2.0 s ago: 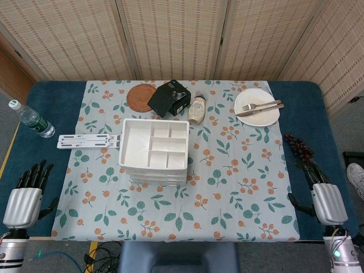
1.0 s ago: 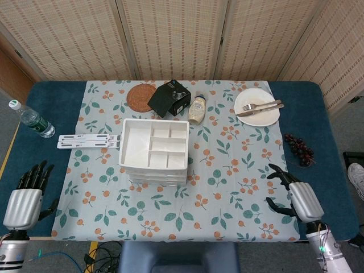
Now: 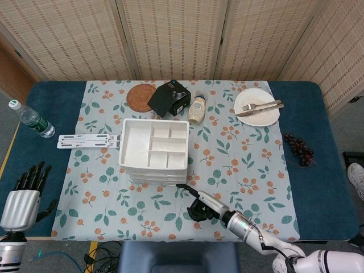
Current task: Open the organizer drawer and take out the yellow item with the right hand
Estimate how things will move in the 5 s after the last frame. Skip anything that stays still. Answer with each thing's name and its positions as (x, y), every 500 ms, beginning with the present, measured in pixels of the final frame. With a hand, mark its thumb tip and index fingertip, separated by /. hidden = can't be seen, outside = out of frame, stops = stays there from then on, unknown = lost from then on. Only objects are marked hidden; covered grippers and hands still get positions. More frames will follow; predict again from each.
clear plastic drawer: (154, 153) (154, 153) (154, 153) (150, 154) (150, 156) stops
right robot hand: (188, 209)/(177, 185) (166, 201)/(154, 179) (157, 196)/(146, 174) (148, 195)/(138, 173) (149, 201)/(137, 180) (151, 208)/(138, 187) (162, 214)/(146, 192) (179, 213)/(162, 190) (186, 205)/(169, 182) (180, 200)/(165, 177) (176, 202)/(161, 179)

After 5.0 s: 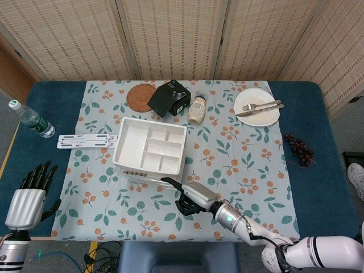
small yellow packet: hidden (134, 168) (132, 185) (133, 180) (133, 176) (133, 176) (133, 176) (131, 185) stops
clear plastic drawer: (150, 159) (148, 164) (146, 181) (147, 178) (147, 175) (147, 176) (147, 176) (145, 184) stops
row of metal beads: (135, 173) (134, 179) (132, 196) (133, 192) (133, 190) (133, 191) (133, 191) (131, 199) (131, 202) stops
right robot hand: (176, 202)/(161, 179) (176, 208)/(160, 186) (178, 218)/(161, 205) (180, 220)/(162, 209) (184, 214)/(167, 200) (182, 211)/(164, 192) (174, 214)/(156, 195) (172, 225)/(152, 206) (176, 223)/(156, 204) (173, 209)/(152, 188) (161, 203)/(141, 190)

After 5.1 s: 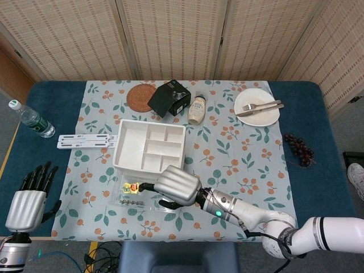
left robot hand: (60, 201)/(57, 167) (58, 202)/(55, 167) (55, 202)/(52, 168) (54, 202)/(49, 167) (52, 202)/(48, 167) (50, 202)/(46, 167) stops
right robot hand: (159, 202)/(140, 190) (143, 200)/(124, 192) (137, 197)/(122, 190) (132, 195)/(121, 187) (131, 195)/(120, 190) (130, 194)/(121, 189) (130, 193)/(121, 189) (129, 192)/(122, 188) (129, 192)/(122, 188) (128, 193)/(120, 189) (133, 190)/(124, 185)

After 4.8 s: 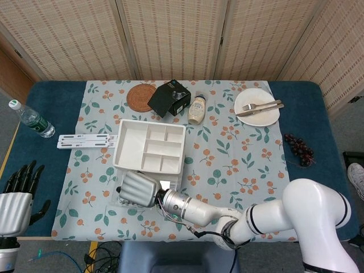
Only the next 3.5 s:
small yellow packet: hidden hidden (193, 168) (213, 173) (215, 173) (214, 170) stops
left robot hand: (49, 201)/(43, 166) (51, 198)/(46, 164) (52, 196)/(48, 162) (54, 196)/(50, 162) (57, 196)/(53, 162) (54, 196)/(50, 161) (56, 195)/(52, 161) (57, 195)/(54, 160)
right robot hand: (127, 194)/(118, 190) (145, 182)/(136, 176) (198, 170)/(191, 161) (217, 175)/(210, 166) (218, 178)/(210, 168) (221, 176)/(206, 159) (260, 182)/(250, 156) (289, 186)/(283, 156)

